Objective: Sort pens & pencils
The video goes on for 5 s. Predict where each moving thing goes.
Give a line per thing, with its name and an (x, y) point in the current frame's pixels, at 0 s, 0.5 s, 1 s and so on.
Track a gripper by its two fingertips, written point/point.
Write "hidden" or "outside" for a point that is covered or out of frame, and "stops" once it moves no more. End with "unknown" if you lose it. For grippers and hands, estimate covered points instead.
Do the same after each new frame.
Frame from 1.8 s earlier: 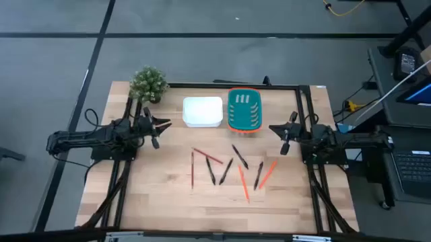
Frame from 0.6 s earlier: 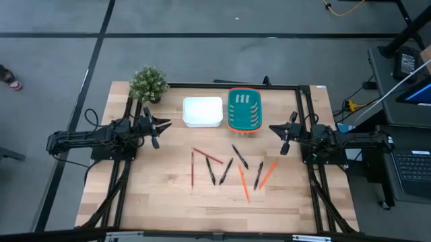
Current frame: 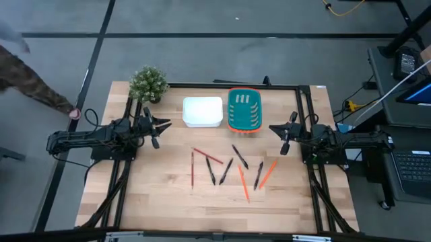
robot's right gripper: (269, 127)/(269, 126) (269, 127)/(269, 126) (269, 127)/(269, 126) (271, 125)/(271, 124) (271, 128)/(271, 127) (272, 135)/(272, 134) (266, 137)/(266, 137) (263, 162)/(263, 162) (270, 162)/(270, 161) (272, 165)/(273, 164) (275, 171)/(276, 171)

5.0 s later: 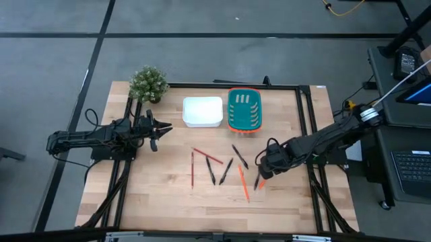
robot's right gripper: (275, 171)/(276, 171) (270, 178)/(271, 177) (276, 169)/(276, 168) (271, 167)/(270, 166) (263, 170)/(262, 169) (270, 170)/(269, 170) (276, 174)/(275, 174) (274, 172)/(273, 172) (275, 172)/(273, 170) (273, 174)/(269, 170) (273, 175)/(269, 171)

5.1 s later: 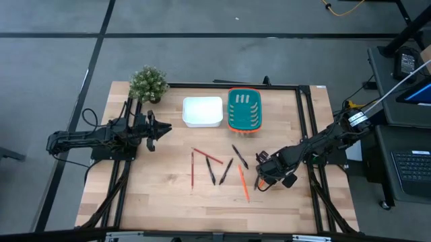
orange pencil: (268, 175) (268, 174) (268, 174) (269, 172) (264, 163) (253, 142) (247, 124) (244, 118) (242, 115) (241, 112) (242, 110)
robot's right gripper: (273, 175)/(268, 171) (271, 174)/(269, 172) (272, 173)/(271, 172) (274, 172)/(273, 171) (271, 162)/(270, 162) (258, 141)/(258, 140) (250, 123)/(250, 122) (245, 116)/(245, 115) (242, 113)/(242, 112) (245, 110)/(245, 109) (247, 109)/(246, 108)

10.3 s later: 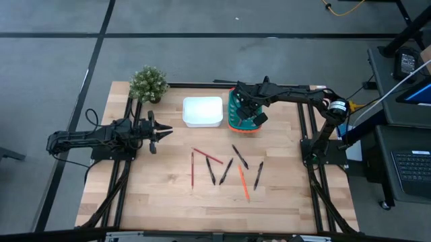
robot's left gripper: (173, 128)/(173, 131) (173, 128)/(173, 131) (173, 131)/(173, 134) (173, 140)/(172, 143) (172, 146)/(171, 149) stops
robot's right gripper: (245, 112)/(243, 109) (244, 113)/(242, 111) (246, 134)/(245, 131) (253, 164)/(254, 161) (247, 182)/(248, 180) (245, 190)/(247, 189) (236, 195)/(237, 194) (233, 191)/(235, 190) (238, 185)/(239, 185) (242, 192)/(244, 191) (243, 189)/(245, 188)

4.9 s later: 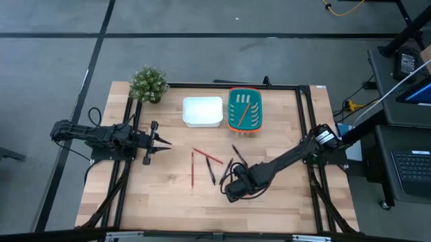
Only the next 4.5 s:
orange pencil: (244, 183) (244, 183) (244, 183) (244, 183) (246, 183) (244, 183) (243, 182) (245, 165) (249, 143) (252, 121)
robot's right gripper: (243, 190)/(245, 189) (242, 186)/(244, 185) (241, 184)/(246, 182) (242, 185)/(246, 182) (243, 184)/(246, 183) (242, 184)/(243, 184) (241, 184)/(242, 184) (250, 176)/(251, 176) (252, 148)/(253, 148) (252, 121)/(252, 121)

